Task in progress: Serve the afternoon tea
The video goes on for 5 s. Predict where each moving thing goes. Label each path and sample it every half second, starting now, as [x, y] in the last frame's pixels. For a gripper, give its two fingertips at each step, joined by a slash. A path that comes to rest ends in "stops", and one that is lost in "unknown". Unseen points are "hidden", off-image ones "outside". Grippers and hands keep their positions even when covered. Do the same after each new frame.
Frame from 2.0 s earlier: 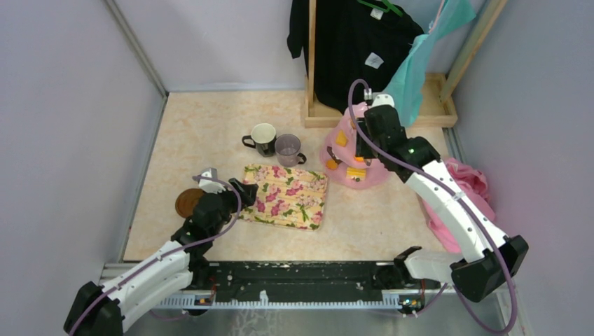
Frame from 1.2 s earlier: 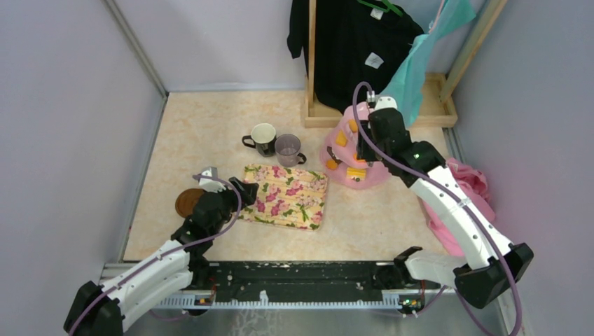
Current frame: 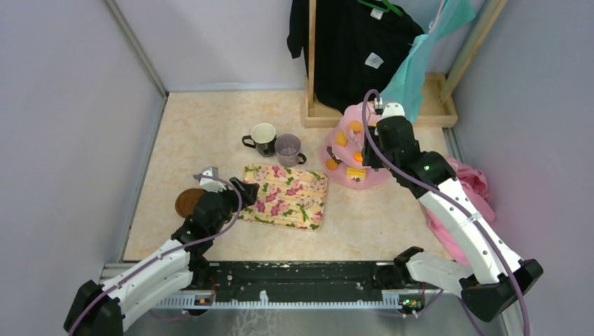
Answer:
floral tray: [284, 196] [284, 196] [283, 197] [282, 197] [280, 197] [277, 197] [273, 197] [270, 196] [267, 196] [261, 197] [256, 197]
pink tongs: [358, 142] [363, 141] [341, 152] [314, 173] [294, 190] [291, 192] [291, 192] [292, 193] [291, 194] [286, 197] [281, 200]
robot's left gripper: [240, 190]/[257, 184] [240, 190]/[257, 184] [239, 186]/[256, 180] [237, 195]/[255, 188] [234, 200]/[252, 192] [232, 199]/[250, 189] [233, 194]/[249, 183] [233, 190]/[248, 178] [231, 186]/[245, 173] [231, 174]/[243, 160] [232, 171]/[244, 158]
robot's right gripper: [364, 151]/[373, 151] [367, 151]/[373, 151] [356, 155]/[361, 153] [315, 187]/[319, 184] [299, 195]/[304, 193] [290, 206]/[302, 200] [300, 197]/[309, 194] [321, 198]/[321, 198] [313, 205]/[313, 205] [304, 210]/[304, 210] [299, 216]/[299, 216]

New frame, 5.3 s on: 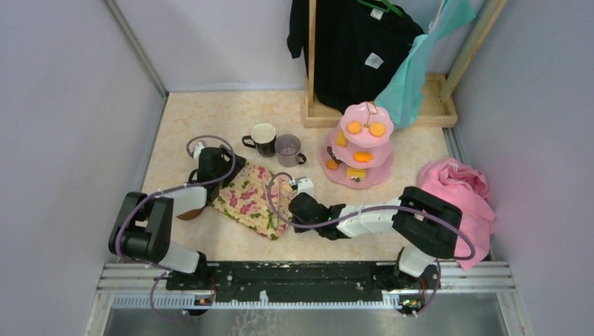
floral tray: [253, 198] [244, 193] [229, 181] [211, 165] [197, 151] stops
pink tongs: [278, 201] [263, 199] [244, 186] [228, 170] [215, 157] stops
robot's left gripper: [232, 173]/[244, 159] [227, 178]/[239, 164] [219, 187]/[230, 170] [206, 189]/[216, 171] [200, 186]/[210, 168] [194, 190]/[205, 169] [166, 176]/[171, 150] [150, 189]/[153, 165] [152, 189]/[159, 169] [161, 199]/[168, 179] [173, 196]/[182, 178]
robot's right gripper: [292, 221]/[293, 221] [276, 220]/[276, 220] [258, 208]/[258, 208] [243, 186]/[243, 186] [235, 164]/[235, 164] [237, 179]/[240, 176] [219, 203]/[224, 197] [219, 204]/[224, 198] [219, 203]/[224, 197] [220, 202]/[225, 196] [225, 204]/[230, 198]

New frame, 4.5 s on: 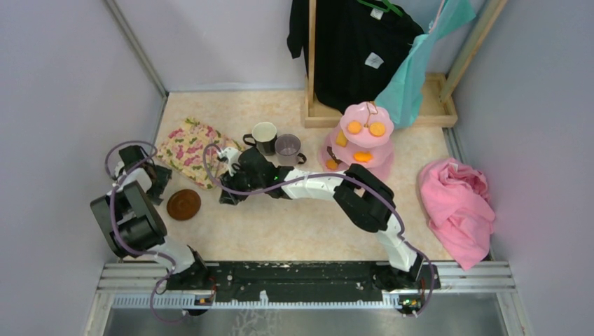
brown wooden saucer: [184, 204] [187, 206] [200, 212] [210, 214] [219, 215] [225, 215] [228, 215] [231, 215] [236, 214] [256, 209] [277, 200]
brown wooden saucer: [184, 205] [187, 207] [200, 213] [210, 215] [219, 216] [225, 216] [228, 216] [230, 215] [231, 214] stops
robot's left gripper: [161, 198]/[169, 179] [174, 197]/[183, 179] [184, 208]/[194, 190] [193, 212]/[204, 194] [201, 215]/[213, 197] [208, 215]/[219, 197] [213, 212]/[223, 195] [213, 209]/[224, 192] [215, 208]/[226, 191] [216, 208]/[227, 192] [223, 205]/[233, 189]
robot's right gripper: [220, 201]/[225, 196] [225, 204]/[230, 198] [227, 203]/[232, 197] [236, 214]/[242, 210] [231, 213]/[239, 211] [239, 211]/[247, 210] [238, 212]/[245, 212] [243, 213]/[244, 214] [249, 210]/[251, 210] [270, 206]/[272, 206] [291, 199]/[293, 200]

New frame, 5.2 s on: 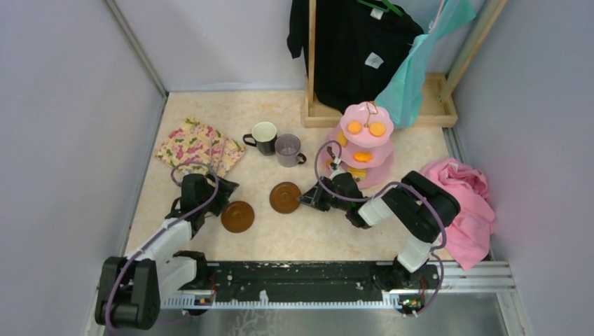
brown wooden saucer: [238, 216] [239, 218] [239, 218] [239, 218] [238, 218] [238, 216] [243, 208] [248, 200] stops
robot's left gripper: [228, 202]/[238, 187] [226, 205]/[237, 189] [217, 219]/[228, 202] [219, 222]/[226, 205] [218, 222]/[226, 205] [217, 222]/[223, 205] [216, 223]/[223, 206] [216, 223]/[223, 206] [213, 218]/[222, 200] [209, 184]/[220, 167] [219, 167]/[233, 154]
robot's right gripper: [299, 198]/[300, 199] [304, 200]/[310, 203] [300, 201]/[311, 201] [257, 205]/[257, 205] [241, 214]/[242, 214] [238, 211]/[238, 211] [243, 204]/[243, 203] [253, 193]/[253, 193] [253, 195]/[255, 193] [247, 172]/[254, 166] [287, 152]/[300, 143]

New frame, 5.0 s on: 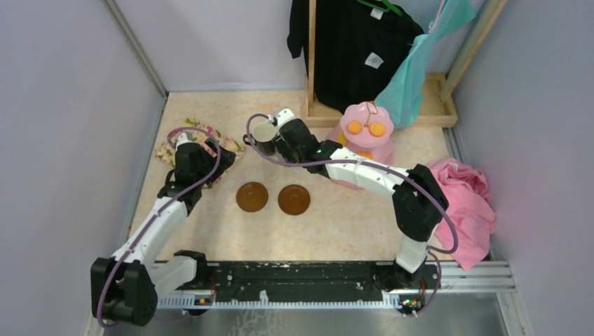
translucent purple mug: [289, 150] [289, 150] [289, 150] [289, 150] [289, 150] [289, 150] [289, 150] [291, 150] [291, 157] [290, 168] [295, 183]
robot's left gripper: [219, 167]/[234, 154] [220, 156]/[236, 144] [221, 152]/[237, 141] stops
robot's right gripper: [289, 152]/[302, 143] [301, 151]/[314, 142] [298, 159]/[309, 150] [300, 165]/[309, 157] [299, 165]/[307, 158] [298, 161]/[303, 157] [298, 161]/[301, 159] [300, 162]/[302, 160] [299, 168]/[302, 166] [299, 177]/[302, 175] [308, 199]/[310, 197]

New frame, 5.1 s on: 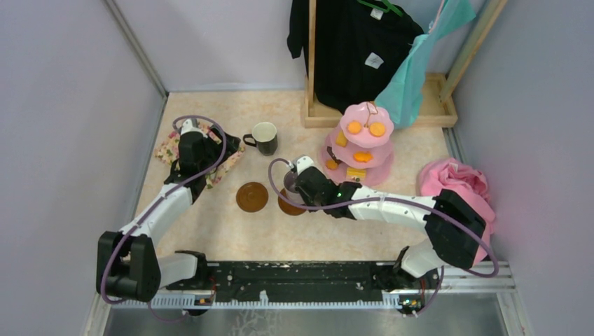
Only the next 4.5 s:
robot's left gripper: [224, 150]/[239, 139] [224, 151]/[239, 139] [224, 150]/[239, 139] [224, 150]/[239, 139] [224, 151]/[239, 139] [224, 152]/[240, 140] [224, 151]/[240, 139] [217, 132]/[237, 126] [224, 123]/[243, 129] [230, 120]/[245, 133]
robot's right gripper: [306, 199]/[309, 197] [301, 199]/[304, 197] [301, 203]/[304, 201] [301, 203]/[304, 201] [300, 204]/[303, 202] [298, 205]/[306, 200] [296, 205]/[308, 196] [294, 202]/[310, 191] [295, 198]/[312, 186] [295, 195]/[313, 182]

